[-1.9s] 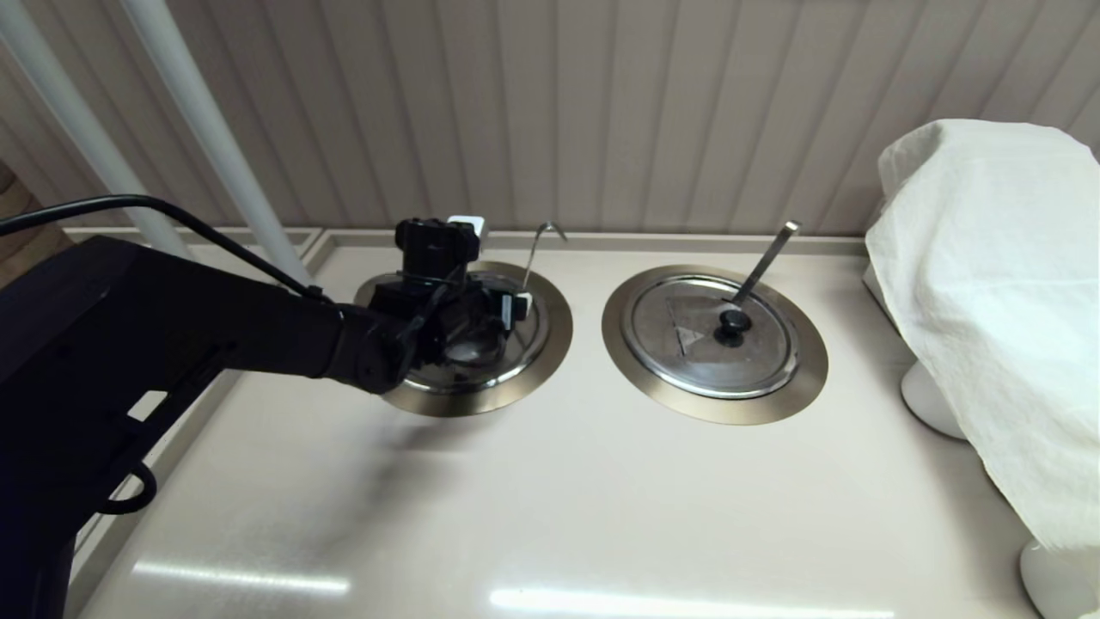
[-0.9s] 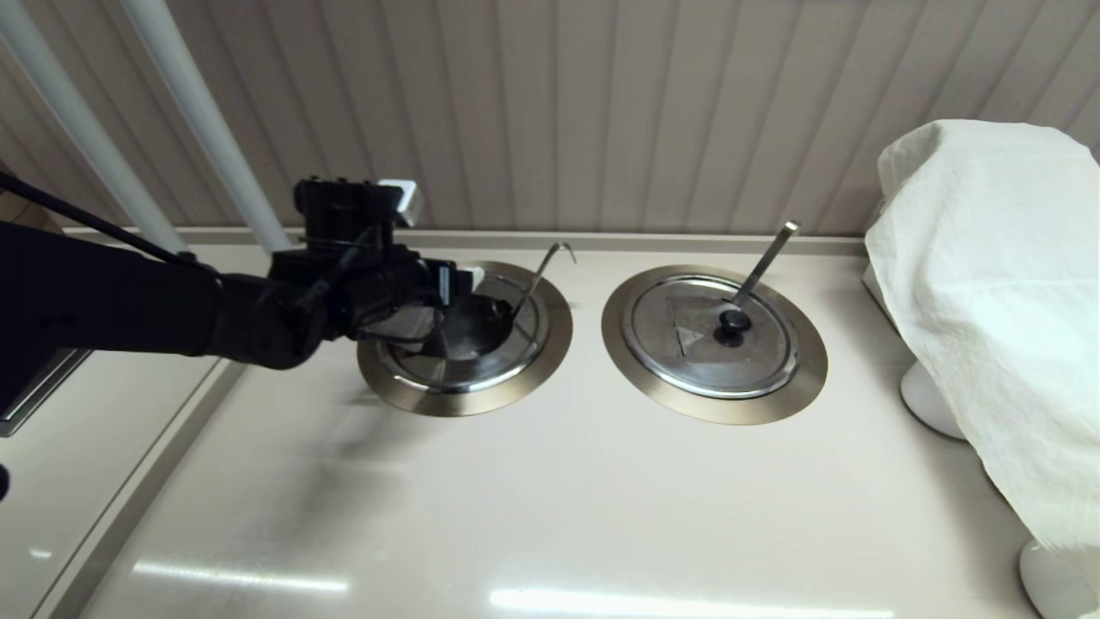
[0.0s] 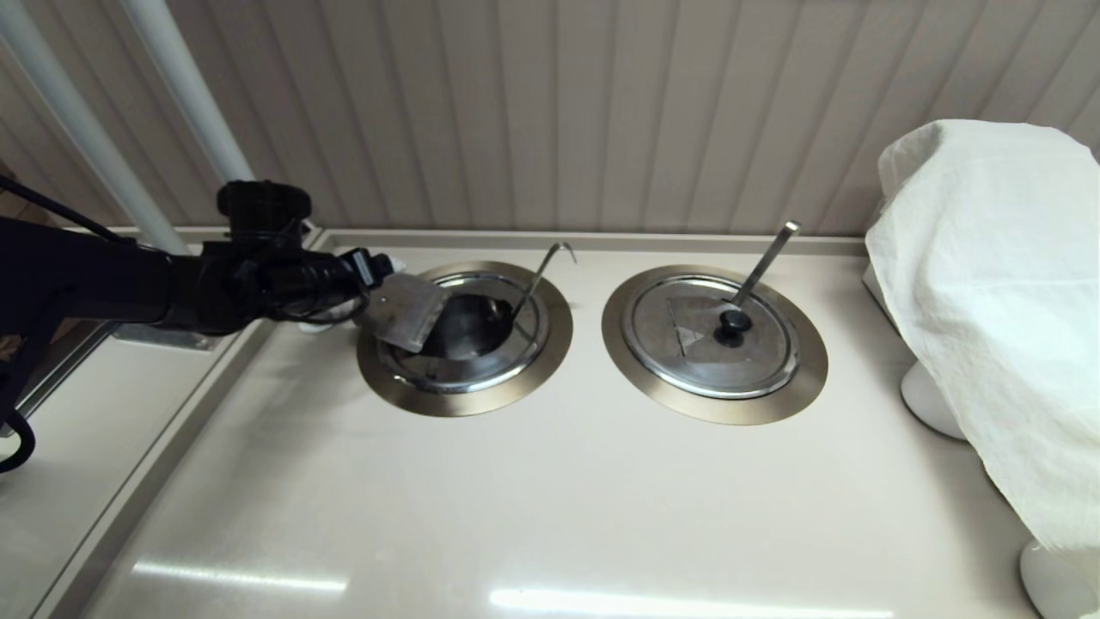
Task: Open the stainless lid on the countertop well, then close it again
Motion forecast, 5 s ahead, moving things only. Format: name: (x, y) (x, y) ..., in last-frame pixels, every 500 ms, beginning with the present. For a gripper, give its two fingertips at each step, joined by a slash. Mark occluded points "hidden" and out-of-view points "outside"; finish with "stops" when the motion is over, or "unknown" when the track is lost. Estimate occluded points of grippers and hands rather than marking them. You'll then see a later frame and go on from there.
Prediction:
stainless hinged lid with black knob: (399, 309) (400, 309) (407, 307) (423, 302) (448, 307) (466, 317) (471, 325) stops
robot's left gripper: (347, 290)/(407, 265) (351, 296)/(410, 270) (368, 294)/(426, 267) (407, 281)/(466, 253) (443, 286)/(505, 261) (461, 297)/(527, 282) (456, 295)/(518, 313) (466, 289)/(525, 311) (466, 296)/(525, 317) (465, 293)/(524, 315) (475, 297)/(532, 321)

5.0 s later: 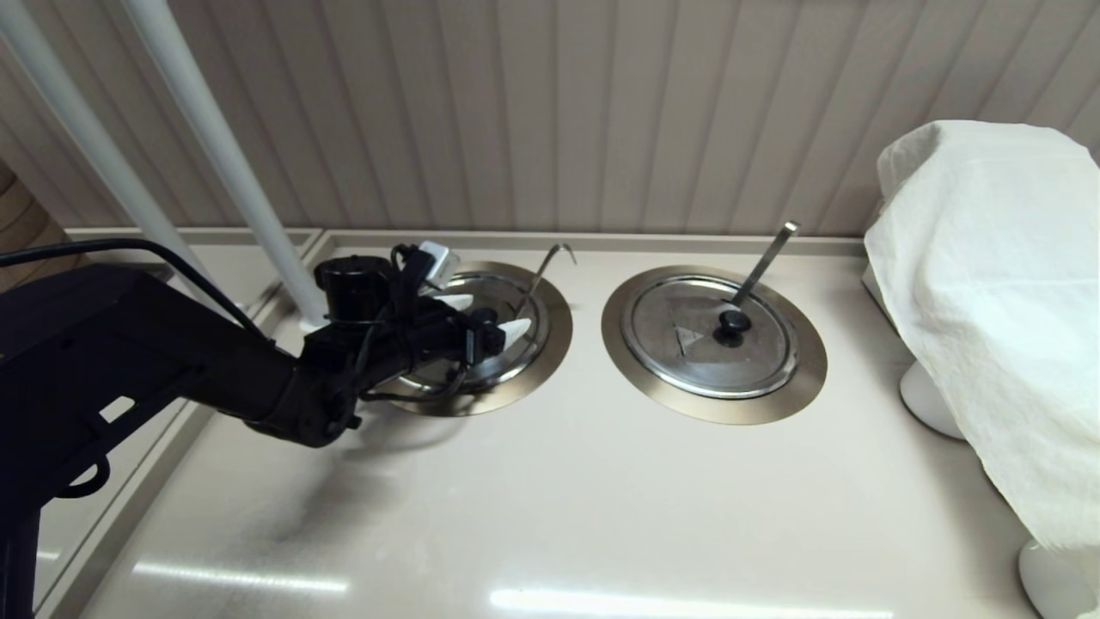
steel ladle with hooked handle: (528, 294) (528, 294) (527, 293) (525, 287) stops
robot's left gripper: (475, 297)/(532, 321) (487, 284)/(542, 309) (496, 275)/(550, 298) (489, 270)/(541, 291) (475, 264)/(526, 282) (468, 263)/(519, 280) (475, 263)/(527, 280) (469, 245)/(525, 262) (404, 263)/(440, 268) (278, 299)/(281, 299) outside

